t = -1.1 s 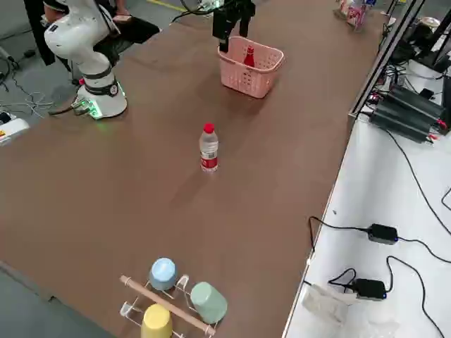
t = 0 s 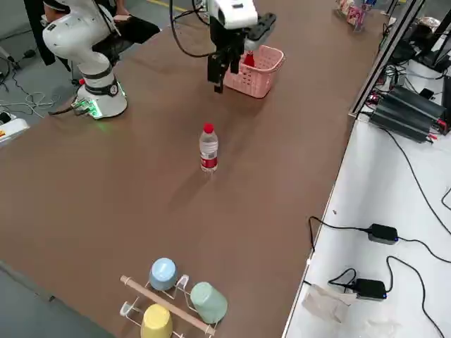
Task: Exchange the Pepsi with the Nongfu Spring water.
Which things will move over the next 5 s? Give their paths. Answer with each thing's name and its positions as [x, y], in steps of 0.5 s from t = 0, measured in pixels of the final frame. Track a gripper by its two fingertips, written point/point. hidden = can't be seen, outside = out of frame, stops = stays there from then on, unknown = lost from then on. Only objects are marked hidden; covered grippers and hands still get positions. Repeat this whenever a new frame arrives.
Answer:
clear water bottle with red cap: [209, 149] [209, 149] [209, 149] [209, 149] [209, 149] [209, 149] [209, 149] [206, 146] [223, 109] [238, 71] [249, 39]
red cola bottle: [249, 65] [249, 65] [249, 65] [249, 65] [249, 65] [253, 50] [260, 26] [288, 5] [303, 1] [304, 9] [298, 24]
left gripper: [218, 93]/[235, 73] [212, 119]/[223, 101] [206, 145]/[211, 128] [205, 144]/[210, 128] [205, 145]/[210, 129] [207, 144]/[210, 131] [208, 142]/[209, 134] [206, 139]/[208, 132] [227, 96]/[228, 89] [244, 55]/[245, 49] [254, 23]/[254, 18]
right gripper: outside outside [247, 44]/[258, 37] [248, 52]/[255, 48] [249, 55]/[254, 53] [254, 38]/[258, 37] [261, 11]/[265, 9] outside outside outside [300, 13]/[304, 11]

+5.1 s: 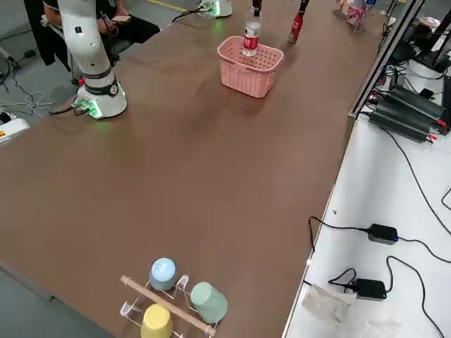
clear water bottle with red cap: [252, 32] [251, 48] [250, 63] stops
left gripper: [256, 16]/[256, 11] [255, 32]/[255, 27] [254, 49]/[254, 43] [255, 49]/[255, 42] [256, 50]/[256, 41] [257, 59]/[259, 47] [259, 73]/[264, 59] [260, 87]/[268, 72] [249, 77]/[261, 61] [234, 60]/[250, 44] [220, 43]/[240, 27]
right gripper: [300, 13]/[304, 11] [303, 8]/[307, 7] [307, 4]/[309, 2] outside outside outside outside outside outside outside outside

